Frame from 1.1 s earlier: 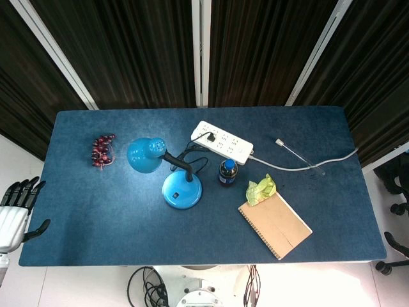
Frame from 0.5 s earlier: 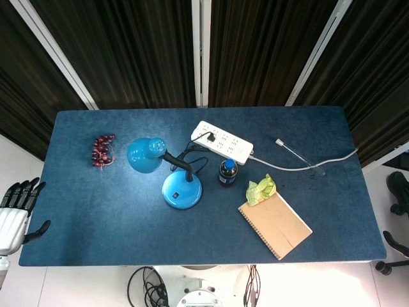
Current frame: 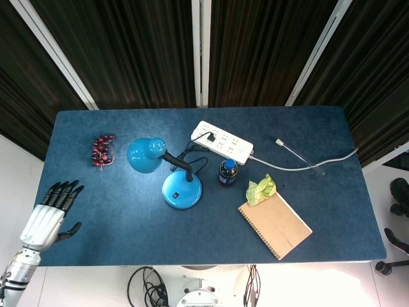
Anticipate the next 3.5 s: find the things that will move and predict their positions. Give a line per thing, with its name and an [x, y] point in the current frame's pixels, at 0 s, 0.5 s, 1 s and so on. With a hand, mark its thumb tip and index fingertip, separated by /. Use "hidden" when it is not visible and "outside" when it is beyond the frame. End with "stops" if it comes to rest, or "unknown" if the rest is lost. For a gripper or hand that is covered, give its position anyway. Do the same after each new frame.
left robot hand: [80, 223]/[83, 186] [124, 226]/[136, 192] [165, 225]/[183, 195] [165, 226]/[182, 196] [166, 224]/[183, 195] [166, 225]/[181, 195] [167, 224]/[183, 194] [141, 222]/[157, 190]
right robot hand: [386, 229]/[408, 189] [387, 228]/[408, 188] [392, 229]/[408, 189] stops

